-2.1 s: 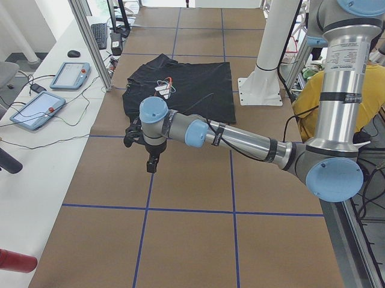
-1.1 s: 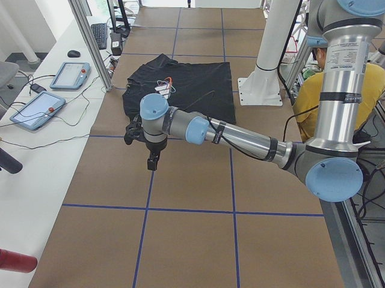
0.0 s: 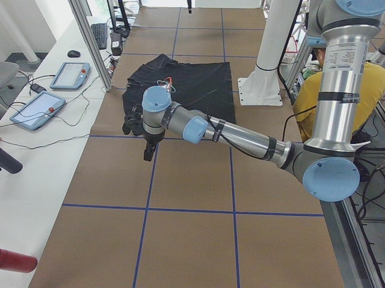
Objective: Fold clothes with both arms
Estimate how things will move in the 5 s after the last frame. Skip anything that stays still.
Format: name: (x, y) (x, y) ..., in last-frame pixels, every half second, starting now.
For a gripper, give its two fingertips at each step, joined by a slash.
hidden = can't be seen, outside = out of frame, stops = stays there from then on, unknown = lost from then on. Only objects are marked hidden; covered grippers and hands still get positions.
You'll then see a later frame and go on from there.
robot's right gripper: (191, 14)/(190, 9) (188, 21)/(188, 16) (174, 31)/(176, 28) (161, 42)/(164, 39) (160, 50)/(164, 47) (161, 53)/(164, 50) (161, 55)/(164, 52) (160, 56)/(163, 53) (161, 55)/(162, 54) (160, 54)/(160, 54) (157, 57)/(157, 57)

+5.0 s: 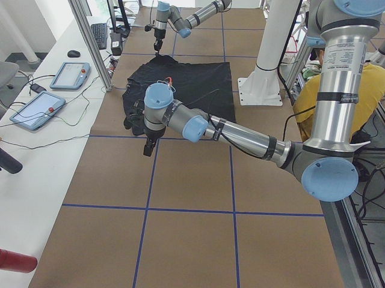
robot's left gripper: (149, 153)/(156, 135) (148, 153)/(156, 135) (145, 150)/(153, 133) (132, 144)/(141, 129) (130, 135)/(138, 122) (127, 136)/(136, 126) (130, 138)/(136, 130) (131, 136)/(137, 129) (133, 135)/(136, 131) (135, 132)/(135, 132) (140, 126)/(140, 126)
robot's right gripper: (157, 56)/(157, 56) (156, 67)/(156, 67) (156, 69)/(156, 69) (155, 70)/(158, 67) (160, 64)/(164, 61) (165, 61)/(168, 58) stops

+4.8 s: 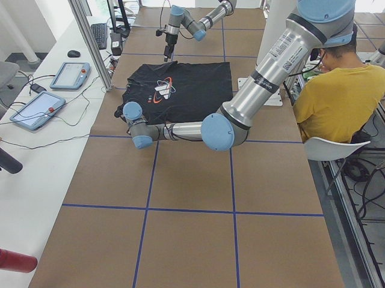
robot's left gripper: (138, 128)/(138, 128) (143, 121)/(143, 121) (144, 110)/(144, 110) (148, 97)/(148, 97) (153, 92)/(153, 92) (153, 92)/(153, 91) (154, 94)/(157, 84) (159, 97)/(163, 84) (162, 97)/(165, 84) (163, 99)/(166, 86) (163, 100)/(166, 86)
robot's right gripper: (166, 62)/(169, 59) (166, 62)/(169, 59) (166, 62)/(169, 59) (166, 62)/(170, 59) (166, 62)/(170, 59) (166, 62)/(170, 59) (167, 61)/(173, 59) (192, 55)/(198, 53) (211, 56)/(218, 52) (222, 61)/(227, 57) (226, 64)/(231, 60)

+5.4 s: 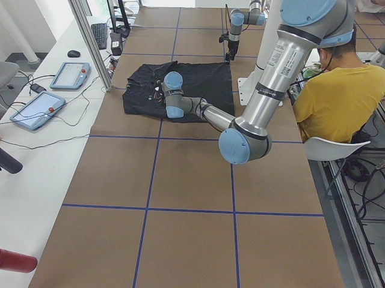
robot's left gripper: (163, 102)/(166, 88) (164, 104)/(166, 90) (164, 104)/(167, 91) (164, 105)/(167, 91) (170, 102)/(170, 88) (196, 110)/(193, 97) (218, 120)/(214, 107) (234, 122)/(228, 111) (238, 125)/(233, 115) (237, 124)/(234, 118) (236, 120)/(235, 120)
robot's right gripper: (229, 65)/(233, 61) (229, 65)/(233, 61) (229, 65)/(232, 62) (230, 63)/(231, 63) (230, 60)/(230, 60) (232, 58)/(232, 58) stops

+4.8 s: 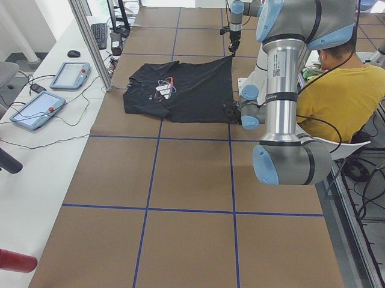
black t-shirt: (182, 91) (182, 90) (181, 89) (181, 87) (176, 87) (171, 88) (167, 88) (164, 89) stops
robot's left gripper: (236, 121)/(236, 121) (236, 115)/(236, 115) (239, 102)/(239, 102) (235, 91)/(235, 91) (217, 87)/(217, 87) (193, 91)/(193, 91) (173, 98)/(173, 98) (159, 99)/(159, 99) (152, 98)/(152, 98) (147, 106)/(147, 105) (146, 111)/(146, 110)
robot's right gripper: (234, 57)/(234, 57) (233, 56)/(233, 56) (234, 52)/(234, 52) (230, 46)/(230, 46) (213, 41)/(213, 41) (194, 41)/(194, 41) (177, 40)/(177, 40) (167, 41)/(167, 41) (162, 45)/(162, 45) (158, 50)/(158, 50) (152, 54)/(152, 54)

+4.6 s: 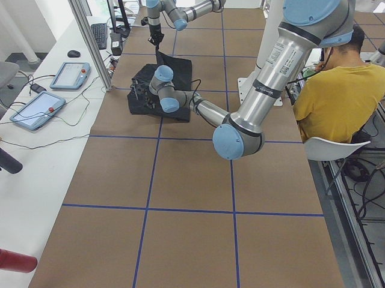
robot's left gripper: (147, 107)/(147, 106) (146, 111)/(146, 111) (143, 114)/(143, 113) (141, 116)/(140, 113) (140, 117)/(138, 109) stops
robot's right gripper: (157, 50)/(157, 50) (151, 54)/(151, 54) (149, 56)/(150, 56) (148, 59)/(150, 58) (151, 62)/(156, 59) (171, 61)/(177, 58) (178, 64)/(184, 61) (182, 65)/(188, 62) (183, 66)/(187, 64) (185, 64)/(185, 64) (192, 59)/(192, 59)

